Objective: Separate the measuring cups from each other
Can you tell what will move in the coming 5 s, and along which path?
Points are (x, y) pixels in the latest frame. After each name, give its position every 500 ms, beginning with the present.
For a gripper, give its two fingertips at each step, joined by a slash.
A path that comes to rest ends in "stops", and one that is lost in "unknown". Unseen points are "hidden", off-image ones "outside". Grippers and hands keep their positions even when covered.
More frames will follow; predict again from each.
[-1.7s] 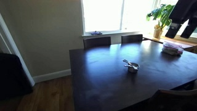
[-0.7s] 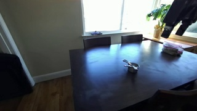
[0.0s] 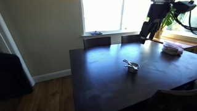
gripper: (150, 39)/(142, 43) (142, 44)/(136, 49) (142, 45)/(136, 49) (140, 48)/(136, 53) (134, 53)/(132, 58) (132, 54)/(131, 59) (126, 59)/(125, 63) (124, 61)/(123, 65) (126, 60)/(126, 62) (129, 59)/(128, 63) (130, 60)/(130, 63)

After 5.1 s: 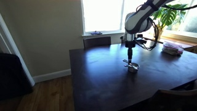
small steel measuring cup: (132, 65) (132, 65) (132, 65) (132, 65) (133, 65) (133, 64) (133, 63) (134, 61) (139, 58) (142, 60) (144, 63)
gripper: (130, 61)/(130, 63) (127, 61)/(127, 64) (126, 61)/(126, 64) (124, 63)/(124, 65) (123, 63)/(123, 64) (123, 62)/(123, 63) (124, 59)/(125, 60) (126, 56)/(126, 57) (131, 53)/(130, 54) (137, 56)/(137, 57) (140, 61)/(139, 63)

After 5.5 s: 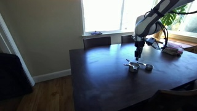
small steel measuring cup: (134, 67) (134, 67) (134, 67) (134, 67) (134, 67) (134, 67) (134, 67) (133, 67) (130, 66) (129, 64) (131, 60)
medium steel measuring cup: (133, 66) (133, 66) (133, 66) (133, 66) (133, 66) (133, 66) (133, 66) (131, 66) (129, 65) stops
large steel measuring cup: (133, 68) (133, 68) (133, 68) (133, 68) (133, 68) (133, 68) (133, 68) (131, 67) (129, 67) stops
gripper: (139, 58)/(137, 61) (140, 55)/(135, 58) (144, 56)/(138, 58) (144, 57)/(138, 59) (144, 62)/(135, 61) (144, 67)/(133, 66) (142, 73)/(132, 72) (138, 73)/(134, 73) (135, 72)/(134, 72) (135, 69)/(134, 69) (136, 64)/(135, 64)

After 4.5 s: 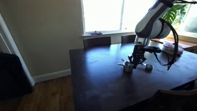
small steel measuring cup: (129, 64) (131, 61) (134, 55) (143, 57) (144, 64) (144, 67) (144, 66) (144, 65) (145, 69) stops
gripper: (134, 69)/(134, 69) (136, 65)/(135, 65) (139, 59)/(138, 59) (149, 60)/(148, 60) (152, 68)/(151, 68) (151, 72)/(151, 72) (152, 69)/(151, 69) (152, 67)/(151, 68) (151, 66)/(148, 69) (154, 61)/(146, 67) (151, 58)/(141, 62)

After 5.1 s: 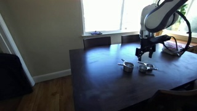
medium steel measuring cup: (128, 65) (128, 65) (128, 65) (128, 65) (128, 65) (128, 65) (128, 65) (125, 64) (124, 63) (125, 63) (128, 59)
large steel measuring cup: (127, 67) (127, 67) (127, 67) (127, 67) (127, 67) (127, 67) (127, 67) (124, 65) stops
gripper: (150, 58)/(140, 61) (142, 58)/(131, 59) (139, 59)/(128, 59) (137, 63)/(125, 61) (133, 64)/(122, 60) (131, 67)/(121, 62) (126, 68)/(118, 63) (122, 67)/(118, 65) (121, 67)/(119, 66) (124, 67)/(121, 66) (127, 63)/(124, 61)

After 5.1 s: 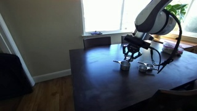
medium steel measuring cup: (129, 58) (134, 55) (136, 59) (132, 62) (132, 63) stops
gripper: (128, 62)/(125, 60) (134, 59)/(131, 57) (135, 62)/(132, 61) (132, 66)/(128, 64) (132, 66)/(125, 63) (140, 66)/(128, 63) (143, 64)/(131, 61) (139, 67)/(128, 64) (137, 66)/(126, 63) (140, 67)/(129, 64) (142, 68)/(130, 66)

